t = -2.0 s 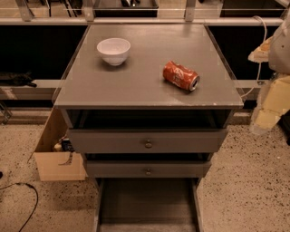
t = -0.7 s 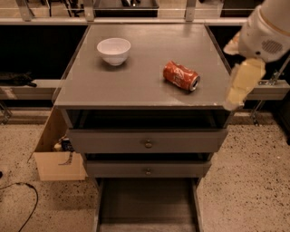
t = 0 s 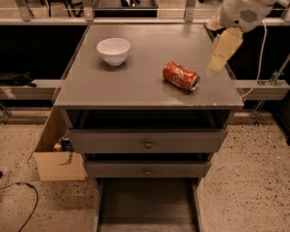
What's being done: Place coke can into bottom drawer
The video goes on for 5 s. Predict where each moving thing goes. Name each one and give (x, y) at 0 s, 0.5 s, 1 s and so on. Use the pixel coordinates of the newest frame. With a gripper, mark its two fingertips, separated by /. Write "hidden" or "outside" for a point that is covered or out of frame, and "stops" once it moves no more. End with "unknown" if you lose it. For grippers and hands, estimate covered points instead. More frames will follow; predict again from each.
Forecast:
robot gripper: (211, 74)/(208, 27) (192, 73)/(191, 31) (174, 77)/(175, 39) (176, 82)/(180, 46) (181, 86)/(184, 51) (182, 91)/(185, 57) (179, 98)/(182, 64) (178, 94)/(180, 69) (179, 91)/(180, 70) (180, 89)/(181, 69) (183, 87)/(184, 67)

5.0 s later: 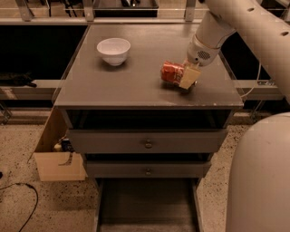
red coke can: (179, 75) (200, 70) (230, 77) (252, 98) (251, 135) (210, 159) (188, 155) (187, 154) (186, 152) (179, 176) (173, 190)
robot gripper: (183, 87)/(184, 67) (205, 84)/(204, 60) (234, 96)/(234, 65) (255, 120)/(255, 83) (255, 159)/(252, 119) (216, 180)/(213, 147) (193, 172)/(191, 145) (191, 171)/(190, 145) (189, 167)/(189, 143) (181, 191)/(183, 168) (176, 206)/(178, 182)

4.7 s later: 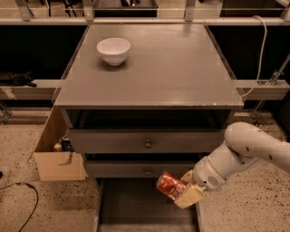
red coke can: (175, 188) (172, 190) (170, 196) (169, 202) (171, 207) (168, 205) (164, 196) (164, 192) (162, 198) (158, 207) (155, 211)
robot gripper: (178, 205)/(179, 181) (175, 206)/(177, 182) (172, 211)/(174, 188) (171, 217)/(174, 194) (173, 222)/(176, 199) (168, 221)/(172, 199) (163, 212)/(169, 191) (162, 206)/(169, 187) (159, 211)/(166, 193) (155, 217)/(162, 203) (152, 220)/(159, 206)

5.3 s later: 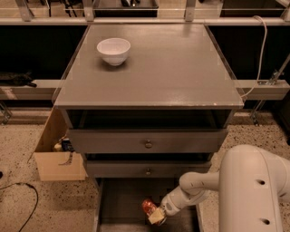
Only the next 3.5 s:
robot gripper: (151, 222)/(158, 207) (150, 221)/(157, 206) (150, 219)/(157, 205) (150, 217)/(158, 204) (151, 217)/(159, 205) (150, 217)/(159, 204) (149, 218)/(158, 203) (147, 219)/(156, 201)

